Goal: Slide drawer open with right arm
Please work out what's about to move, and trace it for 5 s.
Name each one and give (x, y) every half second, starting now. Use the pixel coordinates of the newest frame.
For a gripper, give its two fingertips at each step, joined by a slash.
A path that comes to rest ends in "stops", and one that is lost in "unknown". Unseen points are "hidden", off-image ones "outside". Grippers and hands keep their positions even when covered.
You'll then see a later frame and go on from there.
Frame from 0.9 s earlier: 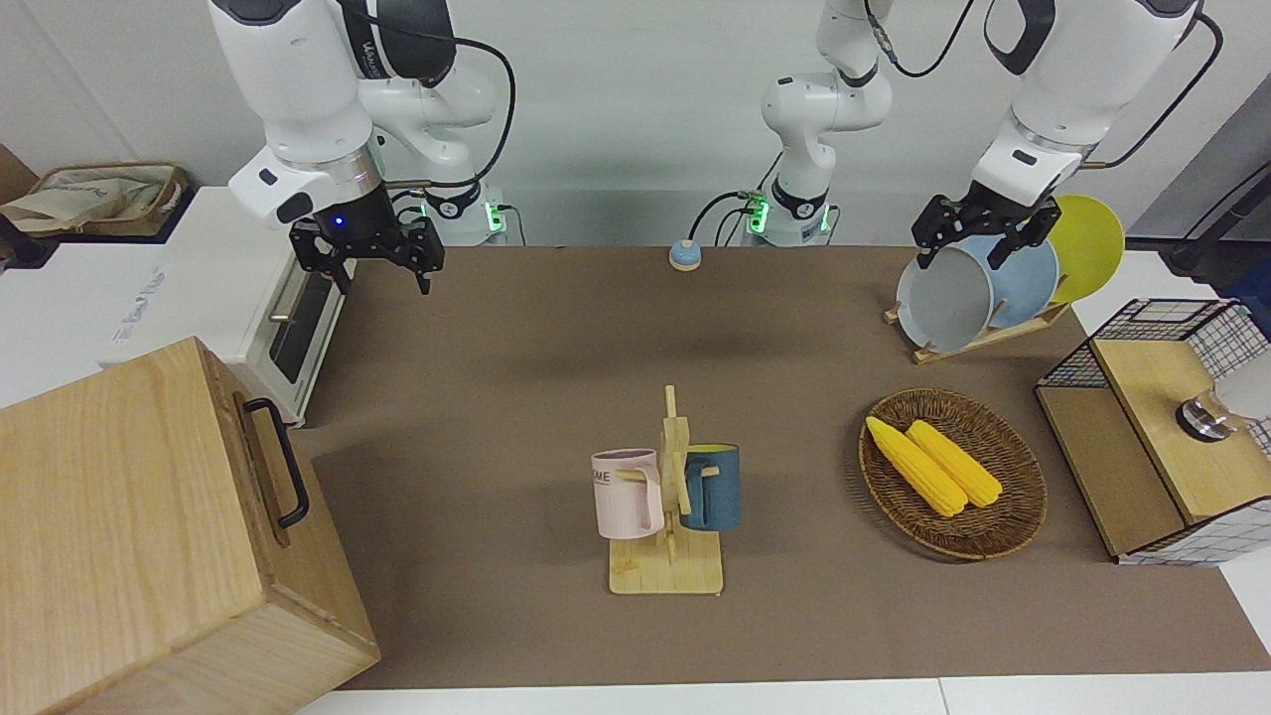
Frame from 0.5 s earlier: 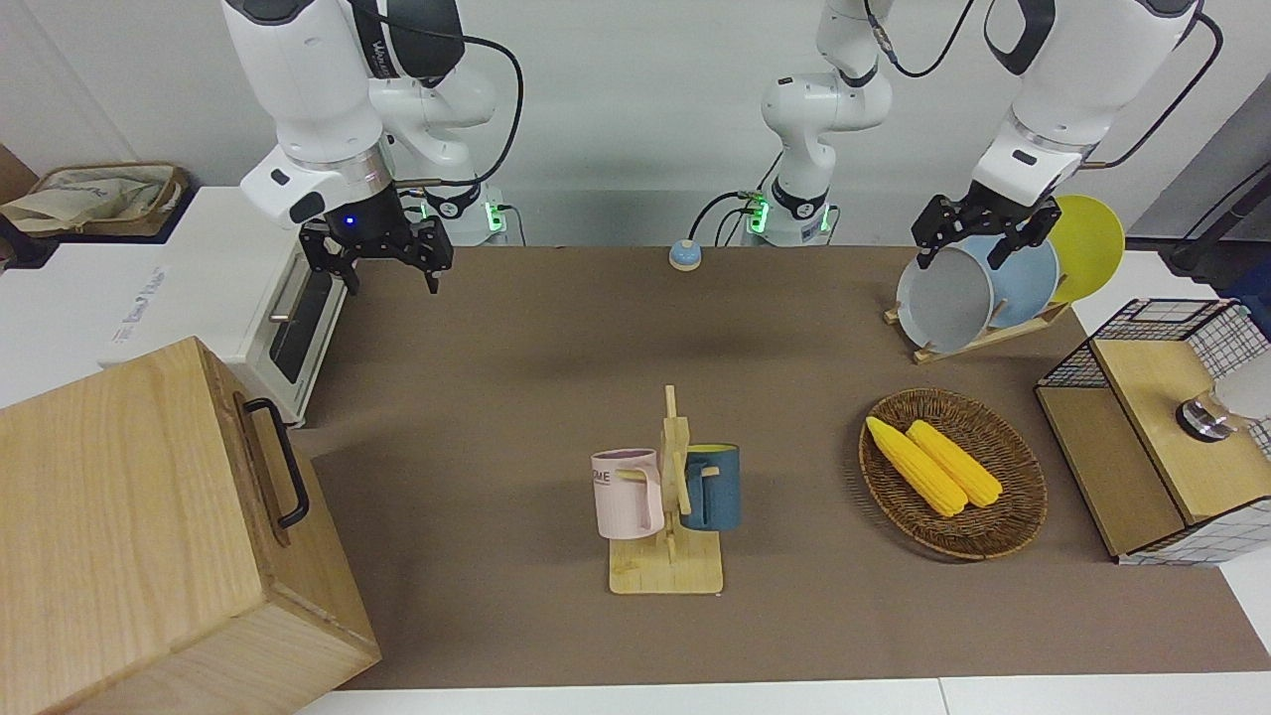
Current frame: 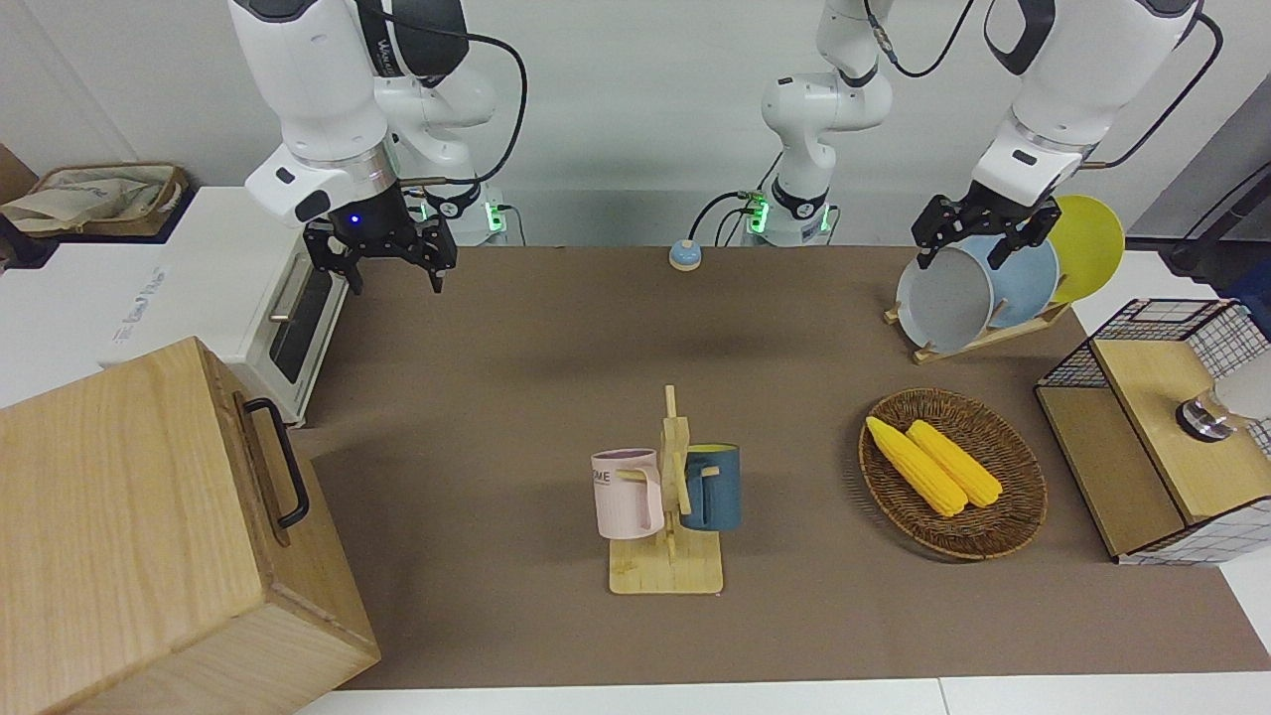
wooden drawer with black handle: (151, 540) (151, 540) (151, 540) (151, 540) (151, 540) (151, 540) (151, 540) (151, 540) (161, 536) (195, 520) (275, 483)
robot's right gripper: (364, 290)/(437, 288) (330, 290)/(407, 295) (332, 298)/(409, 315) (327, 329)/(391, 352) (318, 373)/(365, 402) (298, 405)/(334, 439) (268, 427)/(299, 459) (255, 447)/(275, 465) (275, 454)/(282, 460) (324, 432)/(330, 439) (417, 392)/(421, 398)

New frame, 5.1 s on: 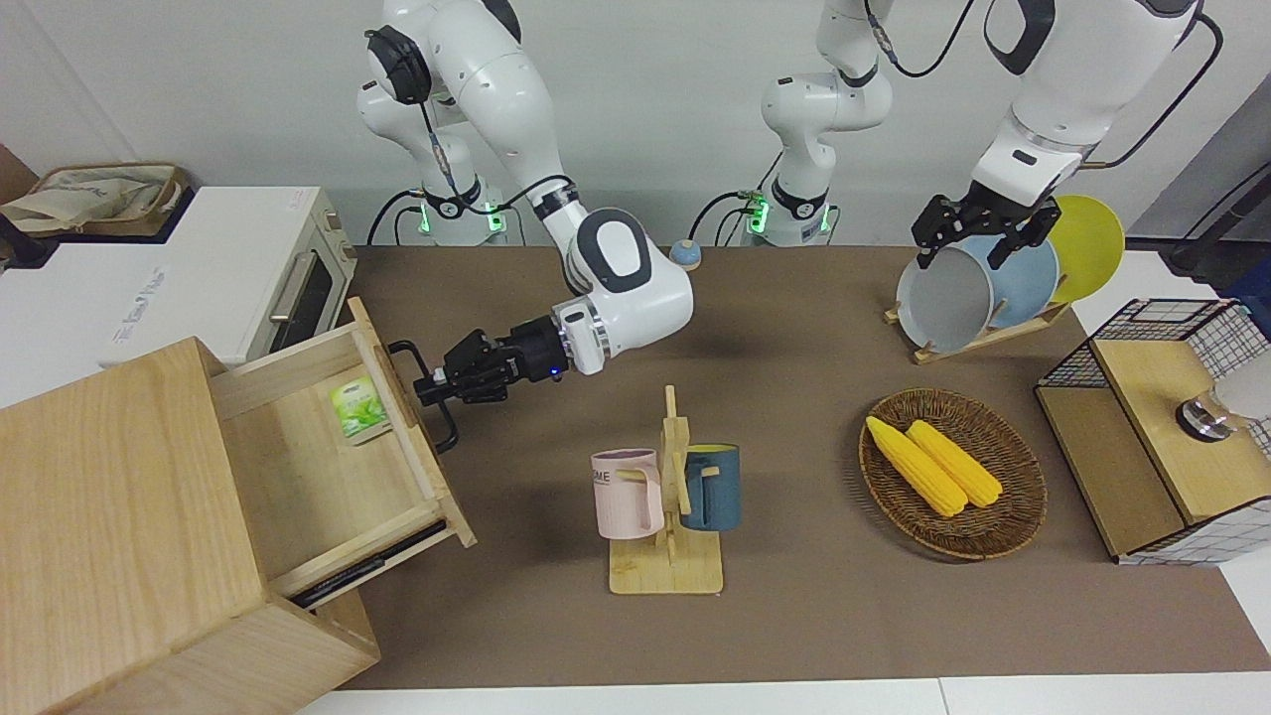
wooden drawer with black handle: (296, 473) (326, 459) (357, 445) (369, 439) stops
robot's right gripper: (436, 384)/(440, 391) (486, 361)/(489, 368) (493, 357)/(495, 364) (502, 337)/(513, 367) (508, 330)/(520, 366) (549, 312)/(571, 347) (549, 279)/(590, 310) (515, 269)/(580, 287) (466, 286)/(538, 292) (402, 306)/(477, 304) (342, 308)/(416, 308)

